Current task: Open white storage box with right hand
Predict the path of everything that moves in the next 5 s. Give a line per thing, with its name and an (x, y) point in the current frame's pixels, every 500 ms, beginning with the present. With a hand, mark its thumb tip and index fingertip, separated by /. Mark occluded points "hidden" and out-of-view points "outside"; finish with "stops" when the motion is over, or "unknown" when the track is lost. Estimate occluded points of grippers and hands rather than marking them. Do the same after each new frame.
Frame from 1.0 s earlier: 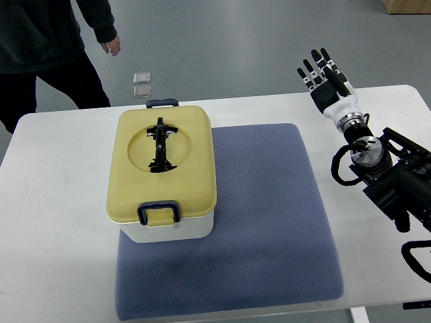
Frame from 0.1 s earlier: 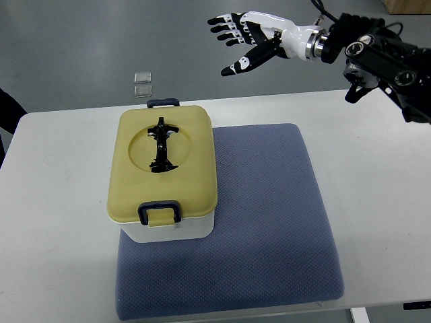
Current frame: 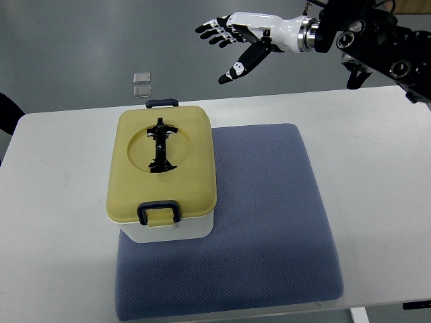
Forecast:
yellow box lid with black handle: (162, 163) (162, 163) (162, 163) (166, 160) (170, 158) (183, 130) (274, 120) (292, 161) (287, 182) (283, 189) (283, 189)
white and black robot hand: (220, 82)/(196, 30) (205, 120)/(146, 90) (191, 137)/(127, 115) (182, 134)/(138, 125) (173, 132)/(149, 136) (199, 93)/(180, 96) (283, 88)/(263, 91) (302, 134)/(286, 137) (302, 156)/(267, 142) (290, 129)/(246, 88) (309, 46)/(298, 12)

